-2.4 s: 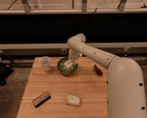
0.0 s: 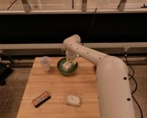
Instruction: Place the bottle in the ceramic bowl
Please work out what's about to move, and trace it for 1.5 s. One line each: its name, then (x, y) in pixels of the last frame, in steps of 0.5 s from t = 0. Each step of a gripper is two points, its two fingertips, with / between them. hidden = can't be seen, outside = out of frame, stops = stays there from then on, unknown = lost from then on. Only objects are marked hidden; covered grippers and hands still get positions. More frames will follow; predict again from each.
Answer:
small white bottle: (67, 65) (65, 66) (64, 66) (64, 66)
robot's right gripper: (71, 64)/(70, 63) (70, 65)/(68, 64) (71, 66)/(64, 62) (73, 67)/(62, 61)

